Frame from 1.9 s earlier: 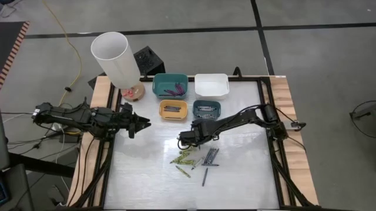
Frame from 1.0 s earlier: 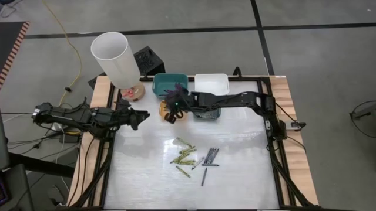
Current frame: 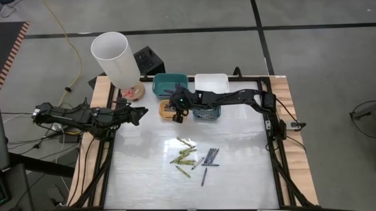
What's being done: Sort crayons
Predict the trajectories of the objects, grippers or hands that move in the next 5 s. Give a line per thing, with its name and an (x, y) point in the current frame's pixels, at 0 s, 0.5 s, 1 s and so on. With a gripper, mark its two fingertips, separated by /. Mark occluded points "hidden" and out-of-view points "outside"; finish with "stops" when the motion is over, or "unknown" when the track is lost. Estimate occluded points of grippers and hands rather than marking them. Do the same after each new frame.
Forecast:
robot's right gripper: (170, 107)/(170, 107) (172, 106)/(172, 106) (171, 110)/(171, 110) (171, 111)/(171, 109) (171, 111)/(172, 109) (195, 133)/(196, 130) (205, 168)/(205, 165) (207, 175)/(208, 172) (210, 170)/(210, 166) (211, 167)/(211, 164) (210, 166)/(210, 164)

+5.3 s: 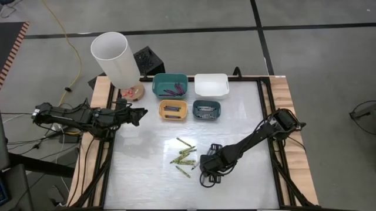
dark blue crayon: hidden (198, 148) (189, 133) (177, 112) hidden hidden hidden hidden hidden hidden (175, 116)
robot's right gripper: (210, 164)/(210, 164) (205, 156)/(205, 156) (189, 132)/(189, 132) (175, 111)/(175, 111) (171, 109)/(171, 109) (174, 109)/(174, 109) (176, 112)/(176, 112) (176, 111)/(176, 111) (176, 110)/(177, 109) (169, 108)/(170, 106) (195, 120)/(197, 118)

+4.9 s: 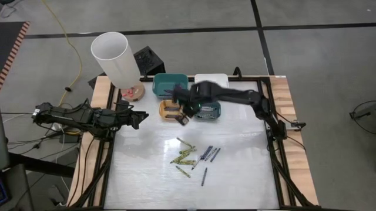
robot's right gripper: (188, 114)/(189, 113) (203, 142)/(206, 141) (217, 159)/(220, 159) (234, 144)/(237, 144) (218, 152)/(220, 153) (216, 155)/(218, 155) (214, 153)/(217, 154) (214, 149)/(216, 150) (213, 151)/(216, 152) stops

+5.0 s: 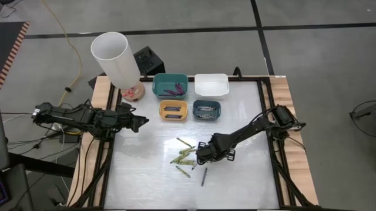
robot's left gripper: (146, 118)/(149, 120) (146, 119)/(149, 121) (147, 122)/(149, 124) (146, 116)/(148, 118) (145, 114)/(148, 115) (143, 111)/(146, 113) (143, 111)/(146, 113) (143, 112)/(146, 113) (143, 112)/(146, 114) (145, 117)/(147, 119) (145, 118)/(148, 120)
robot's right gripper: (214, 153)/(214, 153) (209, 146)/(209, 146) (186, 123)/(186, 123) (174, 97)/(174, 97) (168, 106)/(168, 106) (172, 112)/(172, 112) (174, 113)/(174, 113) (173, 112)/(174, 110) (178, 111)/(179, 110) (193, 140)/(195, 139) (206, 167)/(209, 167)

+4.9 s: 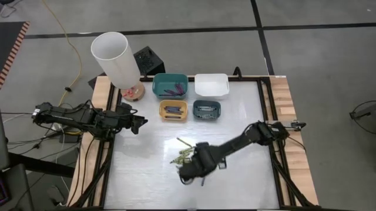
robot's left gripper: (145, 118)/(148, 120) (145, 118)/(148, 120) (145, 118)/(148, 121) (145, 118)/(148, 121) (145, 118)/(148, 121) (145, 118)/(148, 121) (145, 118)/(148, 121) (145, 118)/(148, 120) (143, 113)/(146, 114) stops
robot's right gripper: (204, 163)/(206, 163) (205, 173)/(212, 173) (204, 175)/(210, 175) (203, 175)/(209, 176) (206, 176)/(207, 176) (204, 177)/(204, 177) (194, 162)/(195, 162) (186, 129)/(187, 129) (173, 107)/(173, 106) (171, 109)/(171, 109) (173, 112)/(173, 112)

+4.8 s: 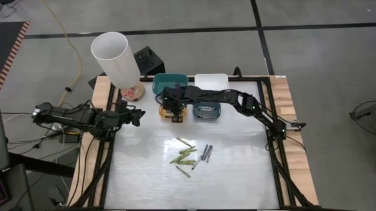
robot's left gripper: (142, 110)/(145, 112) (141, 110)/(145, 112) (141, 110)/(145, 112) (141, 110)/(145, 112) (142, 112)/(145, 115) (144, 118)/(147, 121) stops
robot's right gripper: (173, 110)/(173, 110) (174, 113)/(174, 113) (174, 113)/(174, 111) (172, 107)/(173, 104) (186, 111)/(187, 109) (193, 134)/(196, 132) (203, 152)/(206, 152) (209, 155)/(213, 154) (205, 147)/(208, 146) (203, 150)/(206, 150) (204, 150)/(206, 150)

